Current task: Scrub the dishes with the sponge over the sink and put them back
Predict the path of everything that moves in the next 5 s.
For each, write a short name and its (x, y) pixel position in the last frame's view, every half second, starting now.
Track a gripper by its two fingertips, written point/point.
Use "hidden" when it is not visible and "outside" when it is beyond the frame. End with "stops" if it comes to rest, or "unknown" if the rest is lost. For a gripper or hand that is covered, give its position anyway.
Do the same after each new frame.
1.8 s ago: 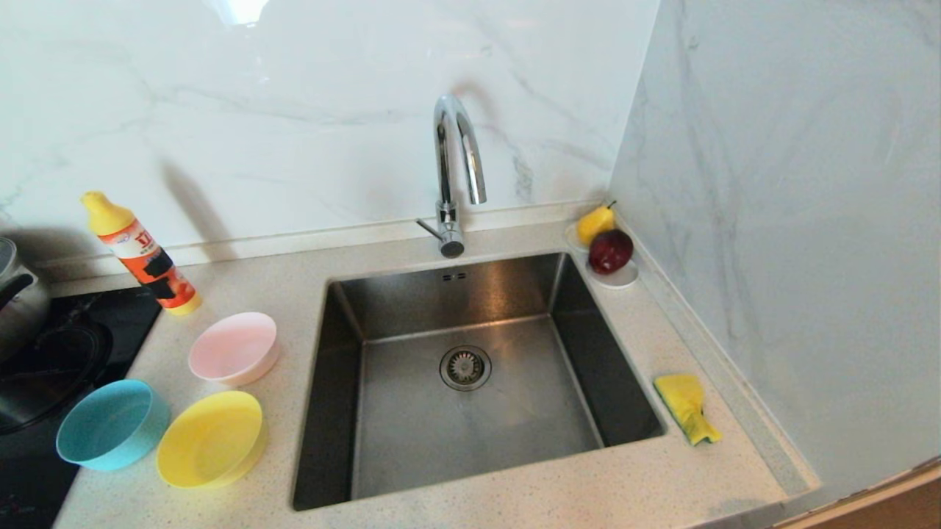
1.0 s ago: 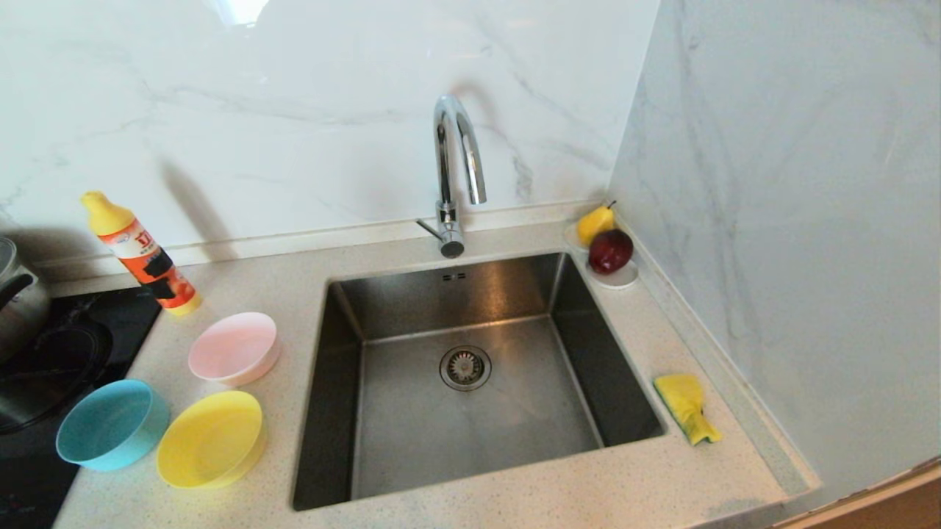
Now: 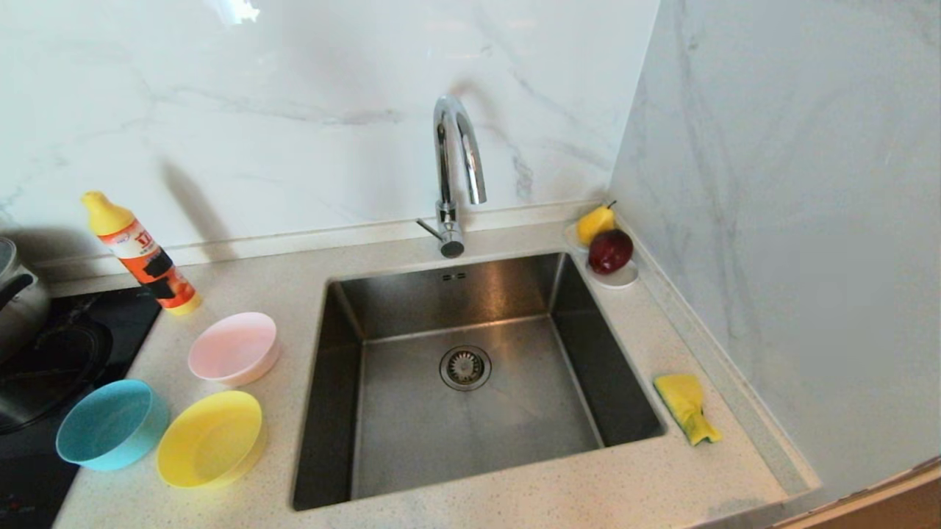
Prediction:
orange dish soap bottle with yellow cap: (141, 256) (141, 256) (141, 256) (141, 256) (141, 256) (141, 256) (141, 256) (141, 256) (142, 253) (143, 250) (128, 236)
robot's left gripper: outside (97, 251)/(99, 251) (97, 302)/(151, 284) (77, 343)/(148, 313) (90, 340)/(164, 310) (97, 321)/(170, 294) (109, 304)/(179, 281) (119, 296)/(186, 275) (123, 282)/(188, 262) (128, 281)/(193, 262) (146, 275)/(179, 266)

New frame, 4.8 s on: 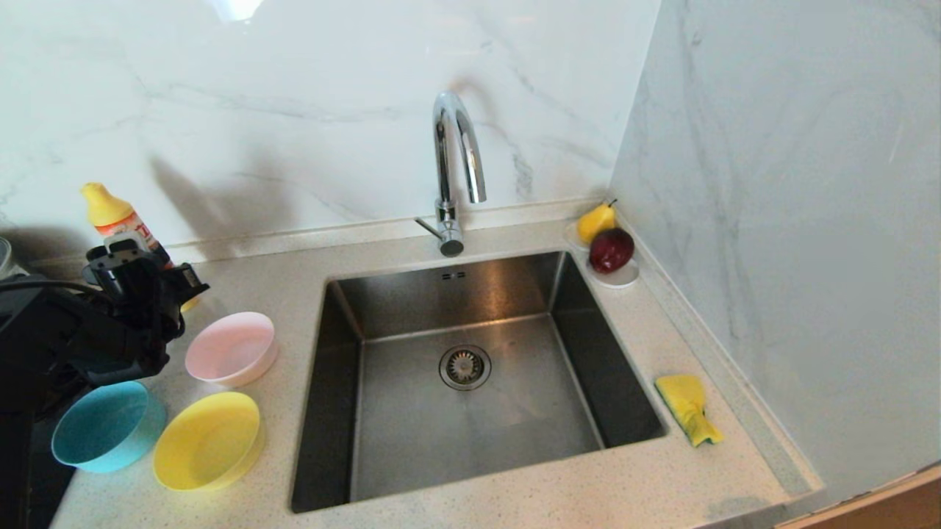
orange dish soap bottle with yellow cap: (143, 250) (105, 216) (67, 183) (32, 151) hidden hidden hidden hidden (115, 32) (270, 14) (417, 16)
robot's left gripper: (143, 277)/(182, 266) (144, 272)/(176, 263) (108, 237)/(145, 227) (21, 175)/(70, 163) outside outside outside/(7, 125) (34, 50)/(102, 100) (142, 48)/(196, 105) (259, 18)/(303, 74) (394, 12)/(429, 71)

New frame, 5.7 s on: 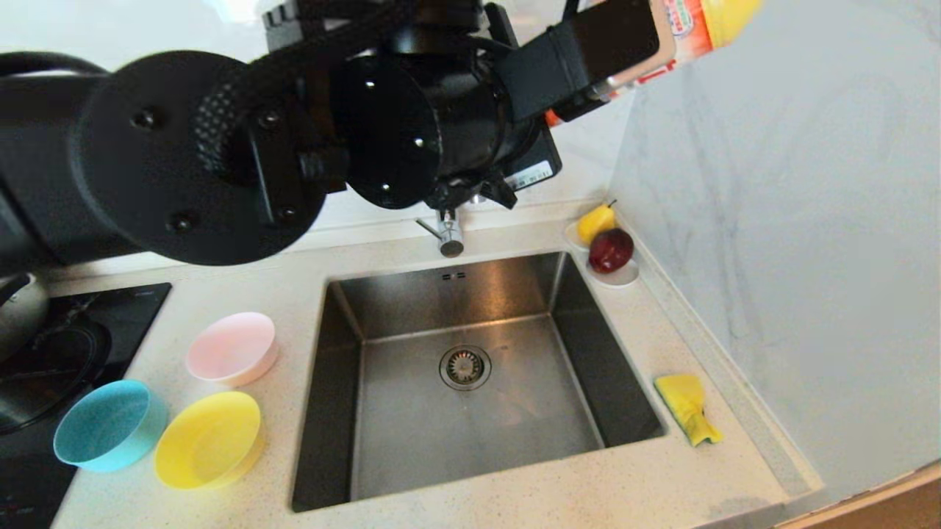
orange dish soap bottle with yellow cap: (613, 62) (685, 114) (698, 176) (699, 235) (670, 281) (647, 316) (638, 333) (629, 348) (619, 362) (617, 368) (618, 370)
robot's left gripper: (523, 72)/(544, 128) (568, 117)/(586, 168) (581, 173)/(593, 219) (593, 216)/(601, 259) (590, 252)/(595, 291) (579, 284)/(581, 320) (571, 303)/(571, 336) (579, 312)/(574, 343) (567, 323)/(563, 354) (568, 333)/(561, 362) (571, 333)/(565, 362)

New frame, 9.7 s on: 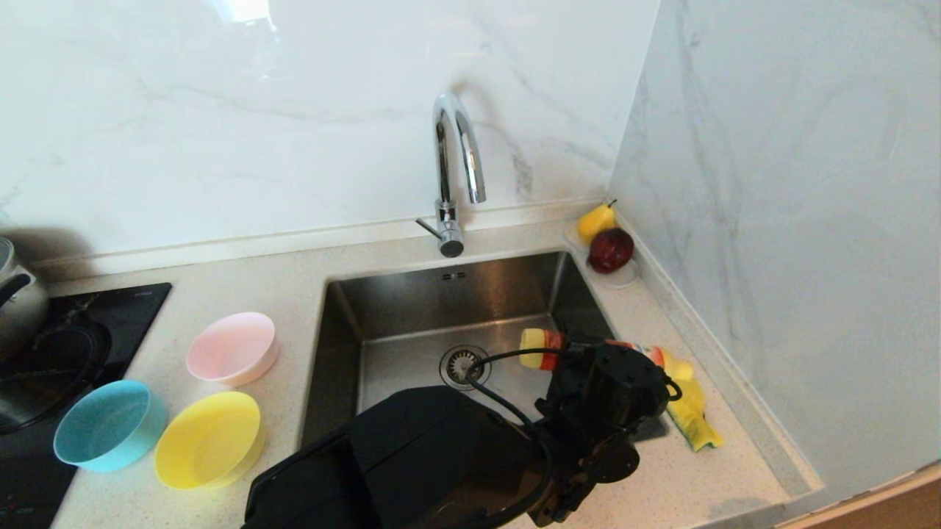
orange dish soap bottle with yellow cap: (606, 360) (611, 335) (611, 295) (609, 232) (600, 181) (572, 115) (543, 49) hidden hidden (125, 12) (44, 54)
robot's left gripper: (565, 321)/(557, 348) (563, 308)/(560, 335) (550, 274)/(559, 302) (544, 234)/(565, 258) (533, 203)/(562, 223) (533, 144)/(572, 161) (519, 78)/(567, 93) (453, 16)/(507, 22) outside outside outside/(58, 47)

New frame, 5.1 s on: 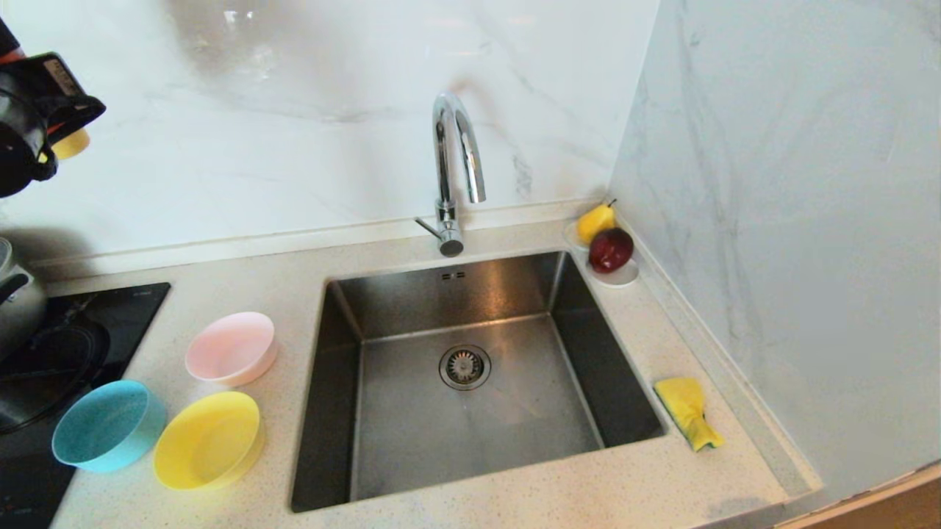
orange dish soap bottle with yellow cap: (18, 68) (15, 131) (43, 174) (87, 212) (117, 236) (131, 248) (136, 252) (139, 253) stops
robot's left gripper: outside/(49, 76) outside/(39, 145) (22, 199)/(69, 184) (86, 245)/(123, 231) (110, 268)/(144, 253) (121, 272)/(153, 258) (125, 274)/(156, 260) (129, 276)/(159, 262) stops

